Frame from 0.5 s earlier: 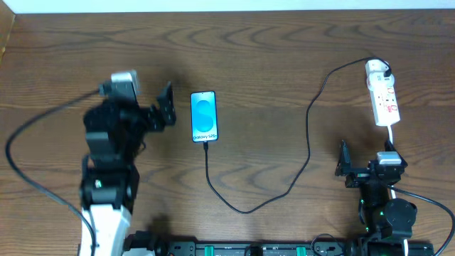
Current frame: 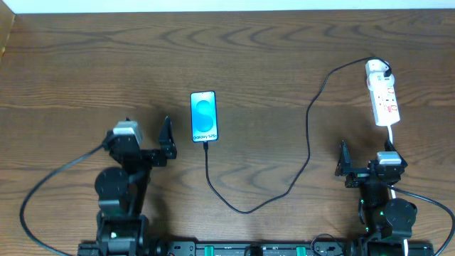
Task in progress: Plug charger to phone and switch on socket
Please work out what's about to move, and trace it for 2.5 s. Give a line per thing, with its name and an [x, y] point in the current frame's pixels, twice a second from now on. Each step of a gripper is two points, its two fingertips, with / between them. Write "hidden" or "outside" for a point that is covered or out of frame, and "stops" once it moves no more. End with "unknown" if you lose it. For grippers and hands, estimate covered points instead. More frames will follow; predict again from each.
robot's left gripper: [130, 120]/[168, 121] [129, 138]/[165, 137] [129, 146]/[165, 144] stops

